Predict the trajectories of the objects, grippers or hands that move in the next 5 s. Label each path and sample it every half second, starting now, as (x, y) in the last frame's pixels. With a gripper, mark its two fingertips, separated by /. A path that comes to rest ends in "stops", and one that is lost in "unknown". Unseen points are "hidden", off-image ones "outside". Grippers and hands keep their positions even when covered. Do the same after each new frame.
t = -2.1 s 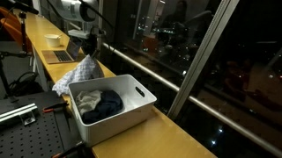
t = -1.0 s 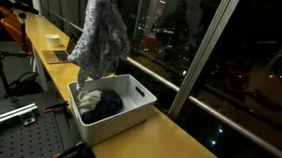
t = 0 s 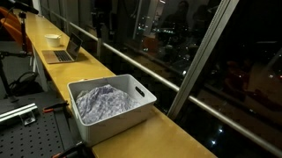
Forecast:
red and green plush toy: (89, 85) (89, 85) (89, 85) (89, 85) (89, 85) hidden hidden (96, 76) (104, 69) (106, 74) (102, 90)
gripper: (111, 40)/(101, 38) (91, 51)/(80, 48) (86, 66)/(75, 62) (91, 69)/(81, 65) (92, 78)/(81, 74) (92, 88)/(81, 83) (90, 89)/(84, 87) (94, 75)/(92, 74) (103, 67)/(101, 66) (103, 71)/(101, 69) (101, 77)/(93, 72)

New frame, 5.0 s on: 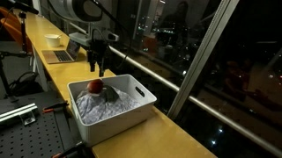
gripper: (101, 77)/(93, 72) (101, 81)/(91, 75) (103, 75)/(93, 70) (100, 65)/(89, 62) (96, 73)/(84, 71) (100, 71)/(86, 69) (105, 76)/(90, 75) (107, 80)/(93, 79) (109, 82)/(95, 81) stops

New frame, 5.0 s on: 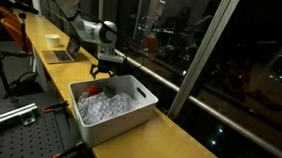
grey-white patterned cloth: (107, 108) (108, 109) (109, 110) (110, 112) stops
white plastic basket: (111, 108) (112, 110) (112, 111) (113, 113) stops
gripper: (109, 83)/(95, 82) (106, 85)/(99, 85) (103, 87)/(103, 87) (103, 86)/(103, 86) (104, 76)/(103, 76) (104, 70)/(102, 70) (104, 75)/(93, 74) (105, 80)/(90, 78) (104, 83)/(91, 81) (102, 87)/(91, 85) (99, 88)/(93, 88)

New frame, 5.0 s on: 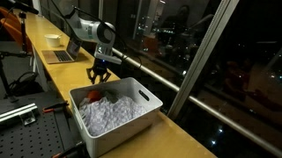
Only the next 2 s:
gripper: (99, 88)/(93, 88) (100, 85)/(96, 85) (101, 80)/(97, 79) (98, 80)/(92, 80) (98, 79)/(89, 78)

